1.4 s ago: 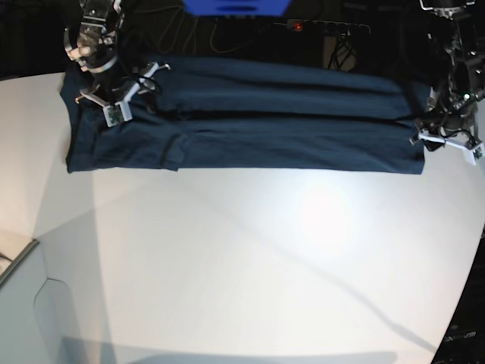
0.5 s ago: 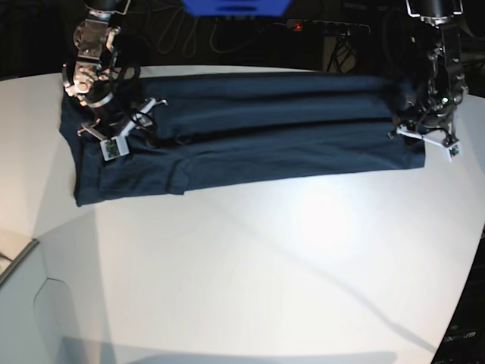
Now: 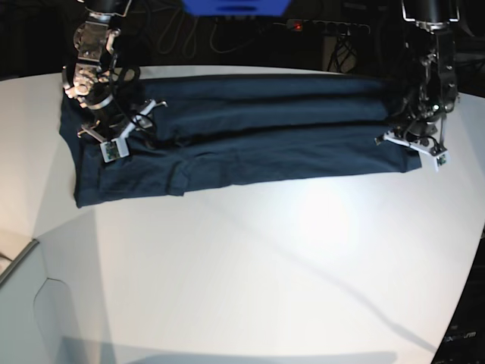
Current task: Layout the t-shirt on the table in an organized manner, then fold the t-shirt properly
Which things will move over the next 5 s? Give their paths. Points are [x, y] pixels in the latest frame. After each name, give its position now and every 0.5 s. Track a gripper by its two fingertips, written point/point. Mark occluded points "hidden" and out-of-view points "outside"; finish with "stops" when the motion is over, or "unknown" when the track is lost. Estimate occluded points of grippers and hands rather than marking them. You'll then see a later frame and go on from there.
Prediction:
dark blue t-shirt: [232, 133] [218, 137] [205, 140] [194, 143] [189, 143] stops
robot's left gripper: [405, 140]/[402, 141] [399, 187]/[396, 188] [308, 186]/[304, 187] [242, 176]/[238, 175] [214, 179]/[210, 178] [207, 173]/[187, 167] [250, 188]/[220, 180] [230, 145]/[211, 138] [187, 149]/[169, 138] [291, 164]/[272, 158] [199, 143]/[182, 135]
robot's right gripper: [155, 143]/[133, 150] [155, 143]/[133, 150] [155, 144]/[133, 150] [155, 144]/[133, 150] [155, 143]/[133, 150] [155, 143]/[133, 150] [155, 144]/[133, 150] [152, 144]/[130, 151] [107, 163]/[84, 166] [86, 153]/[63, 153] [78, 147]/[56, 147]

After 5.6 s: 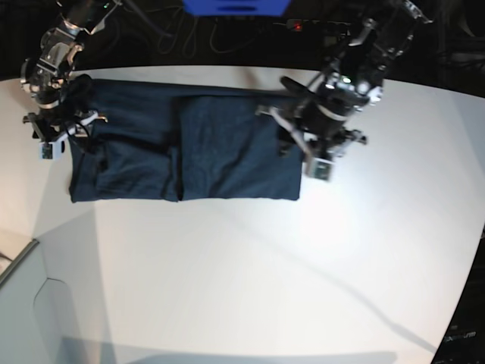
dark blue t-shirt: [186, 143] [186, 143] [186, 144] [192, 146] [215, 149] [241, 144] [247, 144] stops
robot's left gripper: [303, 159]/[284, 153] [349, 145]/[331, 145] [345, 148]/[327, 149] [374, 145]/[358, 148] [395, 133]/[379, 138] [391, 123]/[376, 127] [392, 117]/[376, 122] [399, 116]/[374, 123] [366, 134]/[327, 148] [295, 108]/[252, 112] [294, 110]/[252, 113]
robot's right gripper: [87, 151]/[65, 150] [89, 153]/[67, 152] [87, 154]/[85, 154] [100, 179]/[97, 179] [203, 172]/[201, 174] [280, 157]/[278, 159] [296, 164]/[294, 166] [286, 176]/[262, 201] [232, 146]/[206, 165] [211, 167]/[184, 184] [212, 163]/[186, 180]

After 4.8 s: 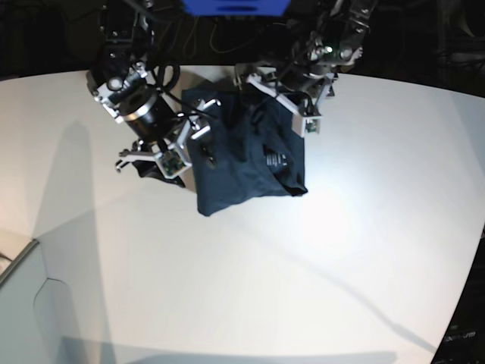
robot's left gripper: [288, 102]/[245, 104] [335, 100]/[295, 107] [327, 115]/[285, 123] [316, 114]/[275, 122] [375, 110]/[336, 122] [307, 128]/[266, 136] [352, 119]/[314, 131] [323, 142]/[282, 154] [355, 133]/[318, 147] [394, 147]/[358, 165] [319, 129]/[282, 145]
robot's right gripper: [212, 165]/[185, 182] [206, 162]/[180, 179] [207, 164]/[181, 182] [206, 162]/[180, 179] [206, 162]/[180, 180] [206, 162]/[181, 180] [196, 165]/[170, 181] [198, 161]/[172, 177] [199, 159]/[173, 176] [199, 160]/[173, 176] [176, 172]/[149, 187]

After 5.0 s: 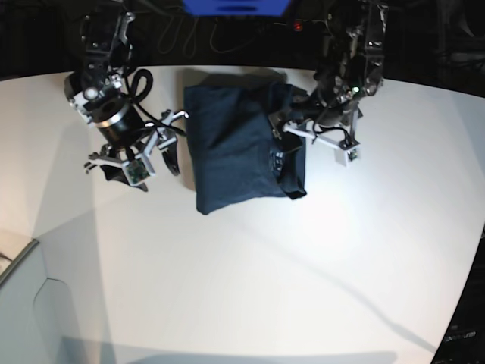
robot's left gripper: [319, 129]/[282, 145] [311, 137]/[309, 137] [325, 166]/[315, 170] [316, 179]/[307, 183] [304, 179]/[291, 187] [353, 177]/[332, 193] [368, 178]/[347, 194] [377, 153]/[355, 168] [346, 143]/[312, 158] [322, 152]/[287, 165] [320, 152]/[287, 164]
robot's right gripper: [176, 172]/[149, 187] [175, 171]/[149, 186] [177, 172]/[151, 187] [192, 167]/[166, 183] [193, 165]/[167, 181] [202, 159]/[177, 175] [240, 172]/[235, 176] [239, 170]/[235, 173] [218, 203]/[215, 206] [206, 186]/[202, 188] [187, 200]/[183, 203]

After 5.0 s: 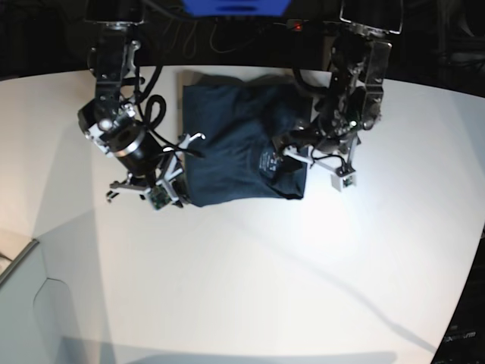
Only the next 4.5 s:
dark blue t-shirt: [246, 143] [243, 146] [204, 145] [179, 144] [171, 142] stops
robot's left gripper: [320, 152]/[287, 164] [300, 161]/[287, 164] [253, 200]/[249, 197] [180, 195]/[178, 191] [161, 196]/[159, 184] [159, 252]/[148, 233] [342, 213]/[322, 210] [375, 74]/[375, 74] [371, 7]/[371, 7] outside
robot's right gripper: [187, 200]/[183, 203] [154, 215]/[150, 217] [70, 206]/[66, 207] [31, 171]/[26, 172] [37, 162]/[32, 162] [42, 148]/[38, 148] [54, 122]/[50, 122] [67, 58]/[63, 59] [117, 5]/[113, 6] [174, 7]/[171, 8]

